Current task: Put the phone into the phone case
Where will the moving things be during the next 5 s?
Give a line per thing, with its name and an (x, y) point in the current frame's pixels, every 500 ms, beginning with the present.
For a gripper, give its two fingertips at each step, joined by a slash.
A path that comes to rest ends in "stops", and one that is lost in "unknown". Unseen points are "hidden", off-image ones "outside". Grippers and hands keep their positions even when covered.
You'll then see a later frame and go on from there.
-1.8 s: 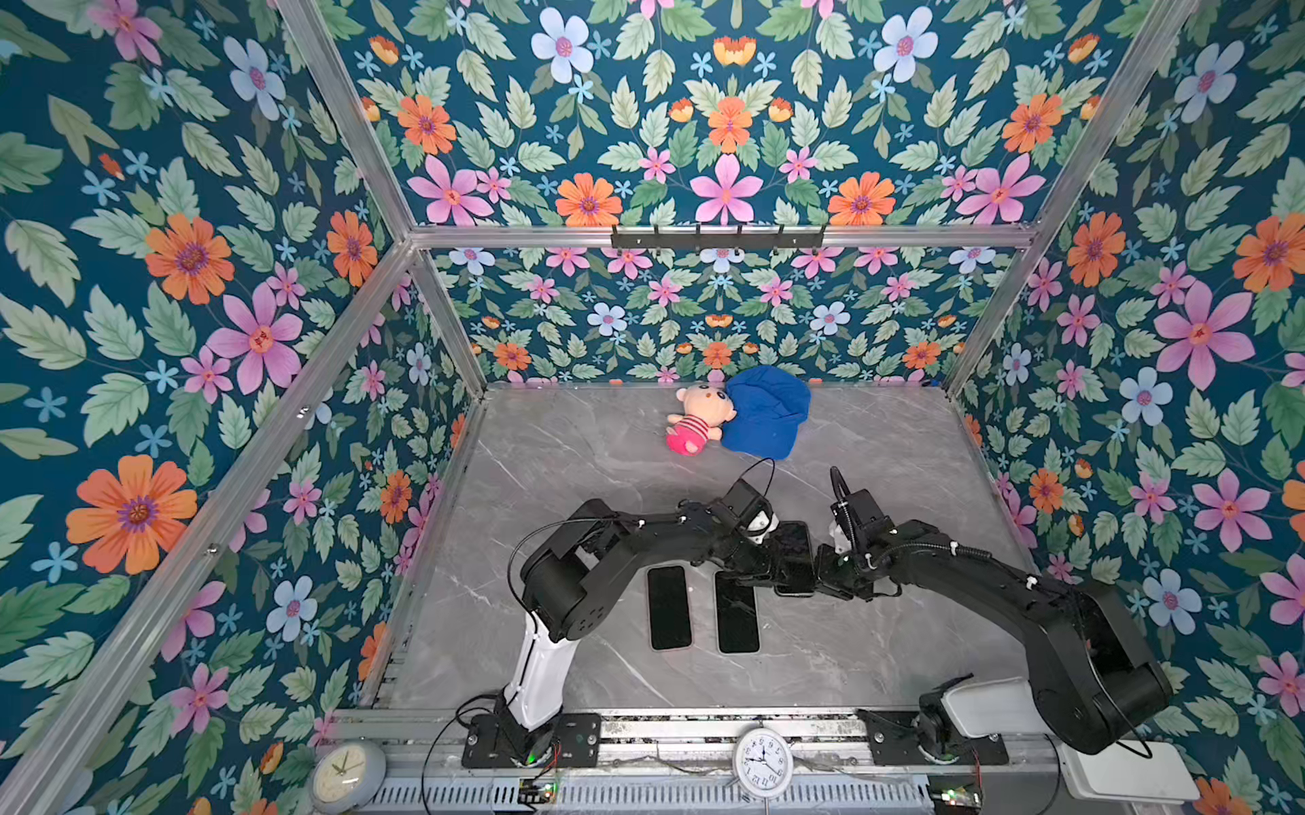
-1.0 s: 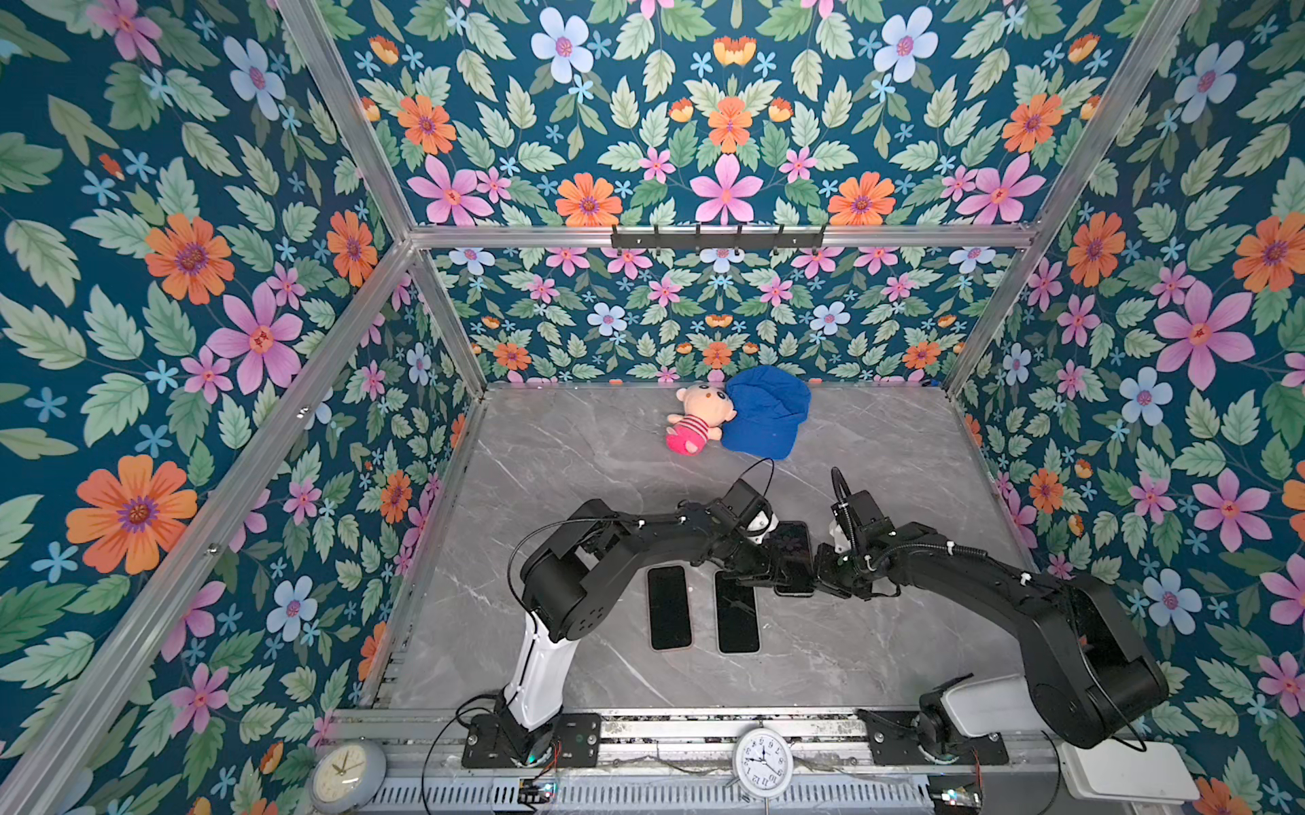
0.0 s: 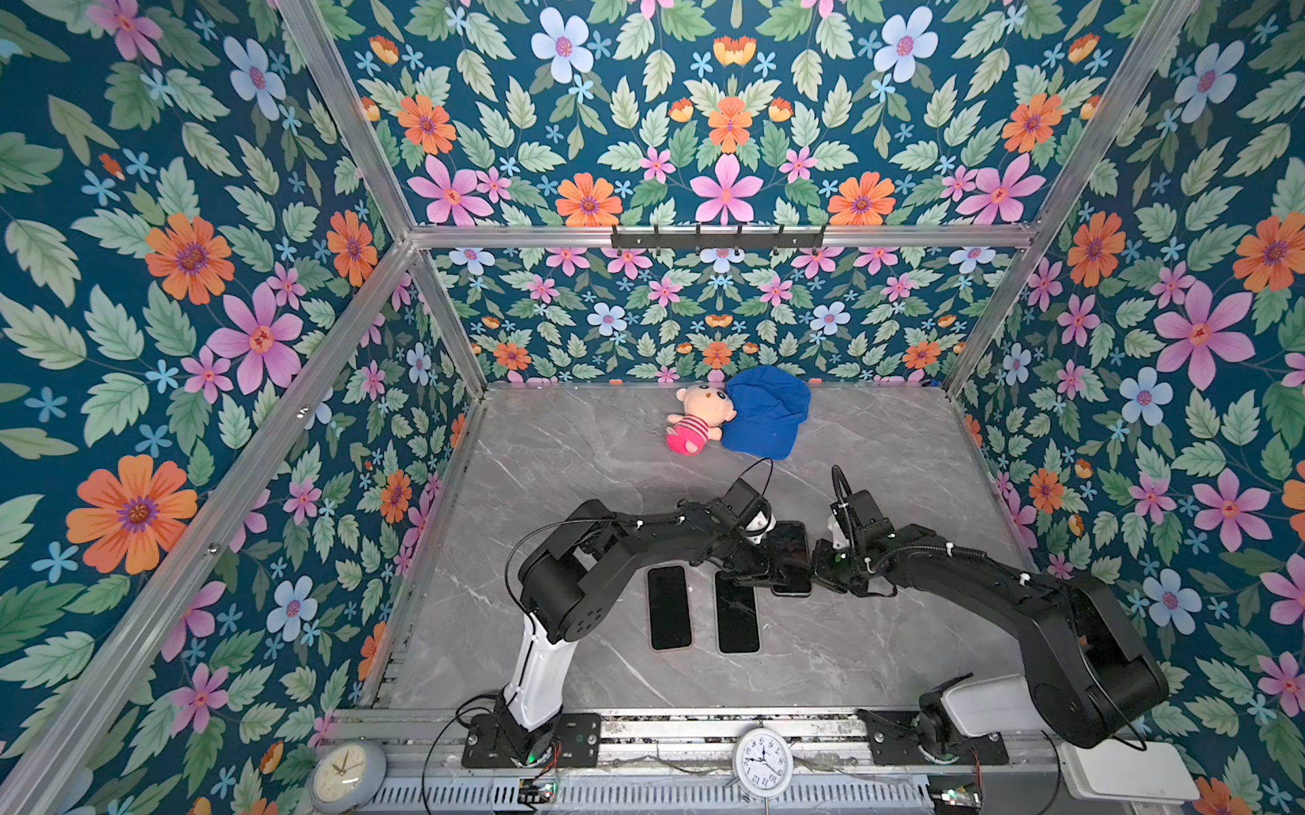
robot's left gripper: (772, 585)/(789, 584) (771, 591)/(787, 590) (773, 593)/(778, 593) (768, 590)/(775, 590) (769, 585)/(783, 584) (772, 588)/(785, 586) (772, 587)/(785, 585) (767, 586)/(781, 584) (768, 586)/(781, 584) (769, 586)/(782, 585) (761, 555)/(776, 552)

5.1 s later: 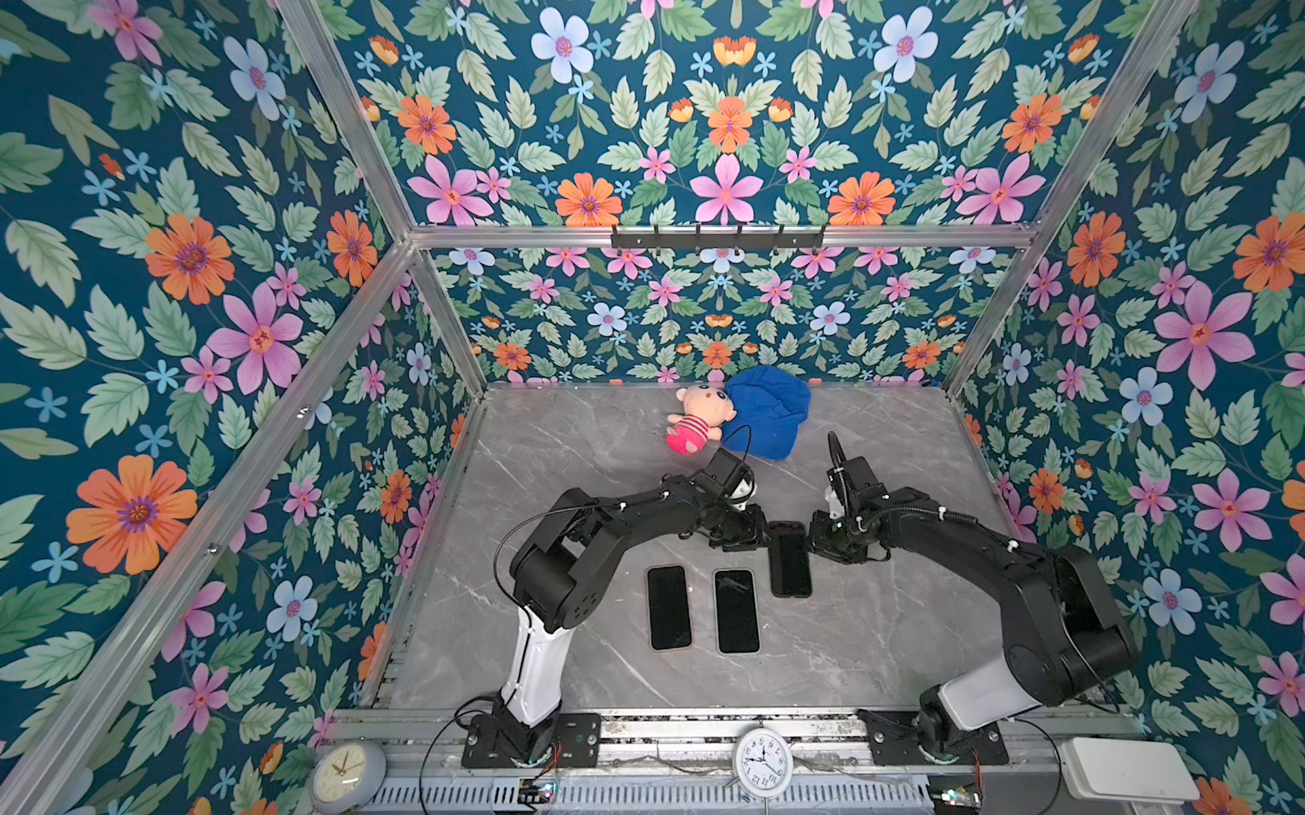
black smartphone: (789, 558) (789, 558) (794, 561) (799, 562) (800, 566) (805, 582) (806, 600) (807, 609) stops
black phone case: (789, 558) (789, 558) (794, 561) (799, 562) (800, 566) (805, 582) (806, 600) (807, 609) stops
robot's left gripper: (759, 547)/(774, 544) (763, 539)/(778, 536) (775, 545)/(784, 543) (769, 525)/(779, 523) (775, 522)/(784, 520) (785, 539)/(794, 538) (795, 555)/(805, 554) (794, 563)/(803, 562) (791, 564)/(801, 563) (715, 528)/(751, 534) (624, 511)/(670, 520)
robot's right gripper: (804, 547)/(818, 552) (793, 526)/(807, 531) (801, 532)/(808, 534) (793, 508)/(807, 512) (792, 517)/(801, 520) (801, 536)/(808, 538) (807, 555)/(814, 558) (809, 564)/(817, 566) (809, 552)/(821, 556) (860, 510)/(877, 511) (874, 507)/(890, 507)

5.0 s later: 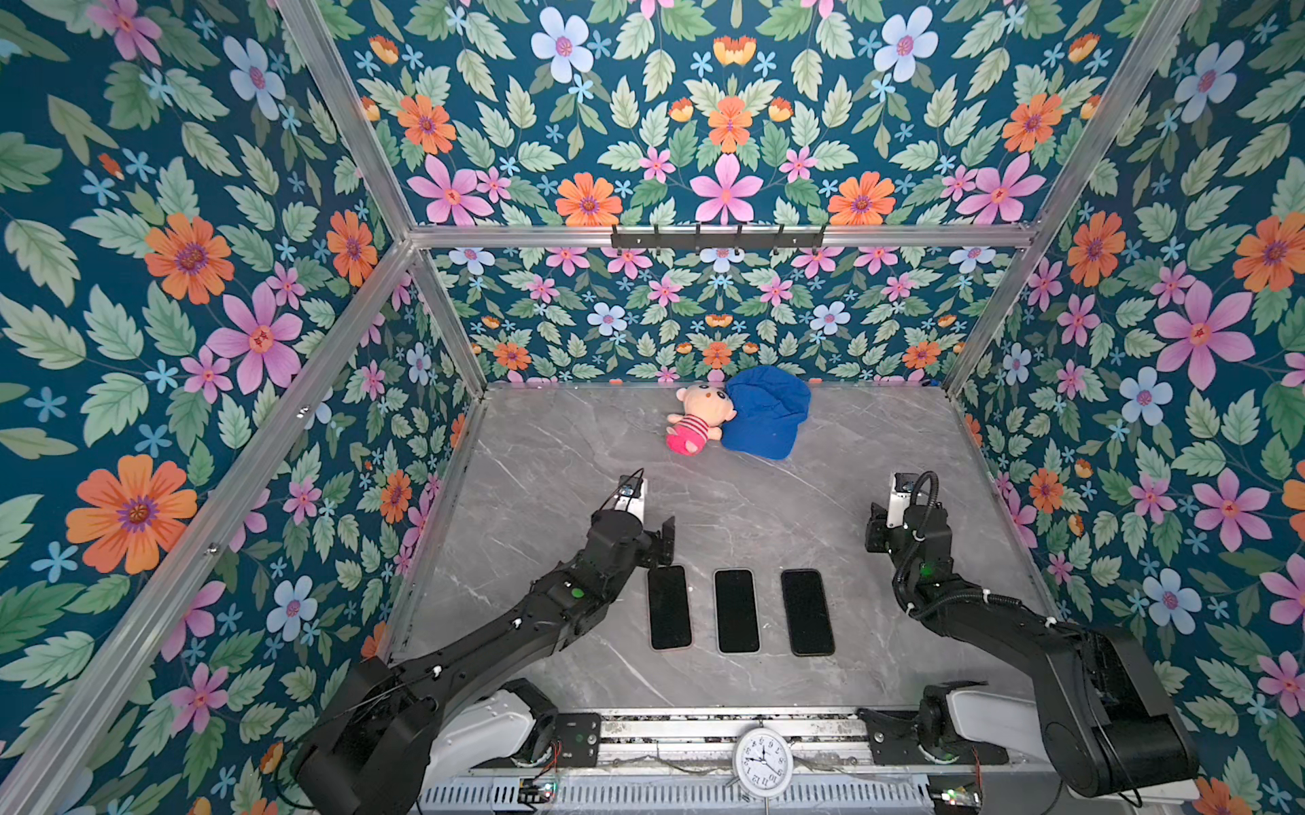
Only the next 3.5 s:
robot's left gripper: (624, 511)/(670, 520) (532, 525)/(576, 525) (511, 505)/(549, 500) (515, 493)/(562, 487) (514, 495)/(561, 489) (537, 492)/(538, 492) (514, 495)/(562, 489) (514, 495)/(562, 489)

